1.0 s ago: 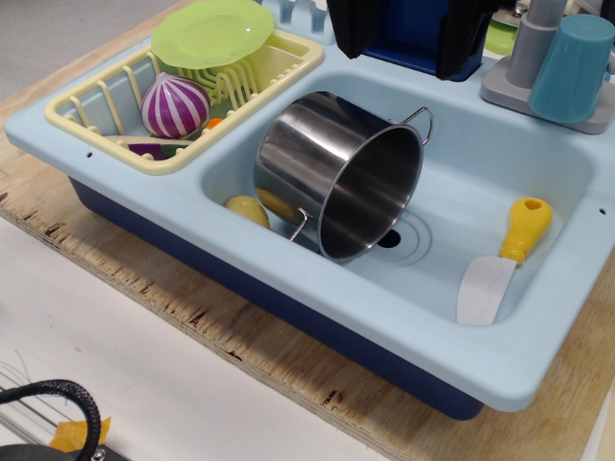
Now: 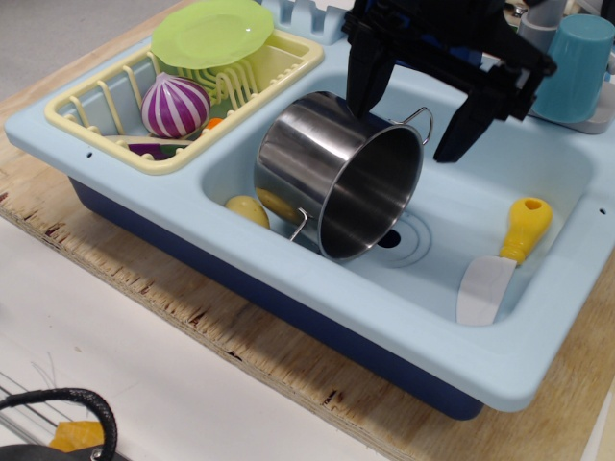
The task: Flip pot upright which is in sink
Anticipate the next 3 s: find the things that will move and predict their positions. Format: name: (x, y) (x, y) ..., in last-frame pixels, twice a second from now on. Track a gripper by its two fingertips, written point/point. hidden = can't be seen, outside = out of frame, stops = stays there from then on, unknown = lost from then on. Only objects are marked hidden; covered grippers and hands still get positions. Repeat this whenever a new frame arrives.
steel pot: (339, 174) (345, 169) (354, 161) (383, 146) (411, 137) (422, 164) (420, 184)
black robot gripper: (357, 117)/(440, 161) (331, 133)/(404, 188) (303, 138)/(368, 197) (310, 129)/(344, 156) (335, 112)/(352, 120) (344, 141)/(365, 144) (333, 152)/(363, 153)

